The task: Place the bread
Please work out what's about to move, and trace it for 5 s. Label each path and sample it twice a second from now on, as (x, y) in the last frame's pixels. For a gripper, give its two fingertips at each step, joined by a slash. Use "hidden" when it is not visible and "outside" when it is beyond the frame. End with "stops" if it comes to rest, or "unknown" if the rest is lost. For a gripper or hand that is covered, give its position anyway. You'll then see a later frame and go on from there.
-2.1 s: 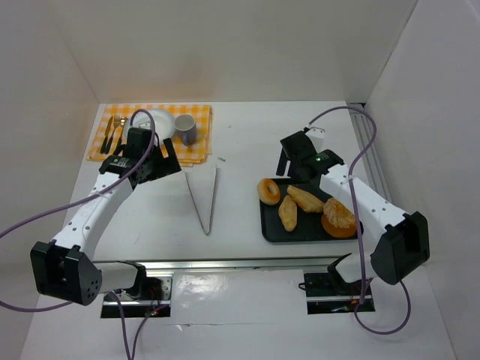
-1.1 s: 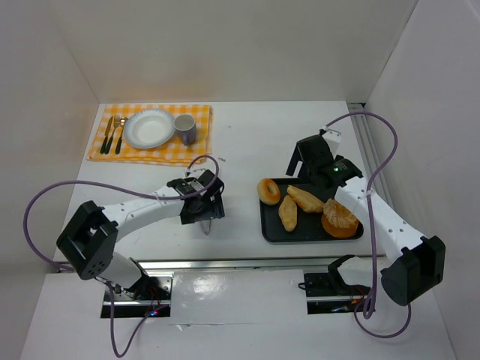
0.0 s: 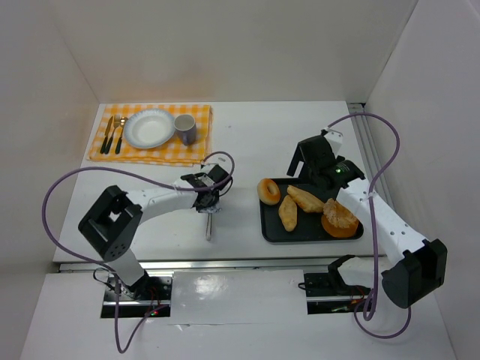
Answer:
metal tongs: (209, 202) (228, 203) (242, 201) (237, 187) (217, 158) (157, 127) (130, 130) (161, 137) (228, 153) (270, 188) (274, 190)
bagel: (269, 191) (269, 191) (269, 191) (262, 180) (243, 146) (173, 108) (141, 122) (145, 133) stops
robot's left gripper: (209, 210)/(212, 210) (223, 202)/(232, 206) (230, 201)/(245, 205) (234, 200)/(247, 203) (238, 188)/(245, 189) (148, 127)/(154, 123) (132, 142)/(140, 133) (126, 136)/(137, 126) (214, 155)/(228, 155) (260, 193)/(274, 192) (265, 197)/(277, 196)
robot's right gripper: (295, 169)/(320, 178) (300, 165)/(326, 175) (304, 163)/(331, 173) (305, 163)/(332, 173) (306, 162)/(333, 173) (305, 163)/(332, 173) (304, 163)/(331, 173) (304, 163)/(330, 173) (308, 160)/(334, 171) (322, 148)/(350, 162) (323, 151)/(351, 164)

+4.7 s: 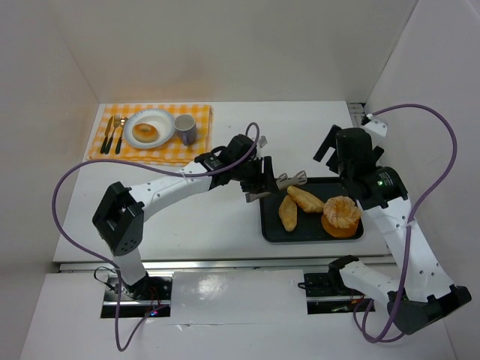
metal tongs: (276, 186) (273, 192) (261, 182) (169, 110) (121, 114) (119, 118) (123, 110) (186, 139) (258, 192) (263, 200) (263, 202)
long bread roll: (305, 200) (305, 200) (295, 186) (199, 92) (140, 103) (144, 112) (145, 115) stops
robot's left gripper: (265, 192)/(278, 191) (265, 199)/(277, 199) (260, 188)/(265, 188) (171, 115)/(175, 112) (121, 117)/(124, 114) (122, 131)/(124, 127) (110, 129)/(119, 117) (182, 122)/(196, 118) (249, 197)/(261, 201) (251, 203)/(263, 206) (249, 202)/(262, 206)
robot's right gripper: (323, 150)/(351, 163) (323, 152)/(350, 165) (322, 153)/(349, 166) (321, 153)/(348, 166) (318, 154)/(346, 166) (315, 154)/(343, 166) (312, 154)/(339, 165) (313, 155)/(340, 167) (323, 150)/(351, 163) stops

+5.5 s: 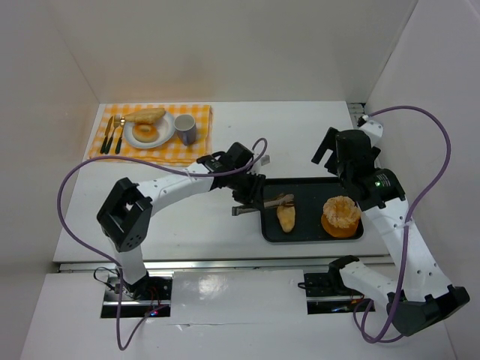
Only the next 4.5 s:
metal tongs: (263, 204) (210, 150) (149, 123) (133, 132) (137, 135) (143, 134) (148, 115) (208, 160) (220, 186) (221, 190)
oval bread roll: (286, 214) (234, 151) (167, 115) (145, 122) (146, 126) (150, 133) stops
robot's left gripper: (257, 208)/(264, 210) (236, 160)/(242, 161) (129, 122)/(134, 117) (134, 142)/(138, 136) (146, 145)/(150, 139) (139, 146)/(149, 134) (135, 127)/(149, 117) (208, 169)/(223, 169) (206, 187)/(228, 188) (203, 158)/(228, 160)
robot's right gripper: (320, 152)/(348, 164) (320, 153)/(348, 165) (319, 153)/(347, 165) (317, 153)/(345, 165) (315, 155)/(342, 166) stops

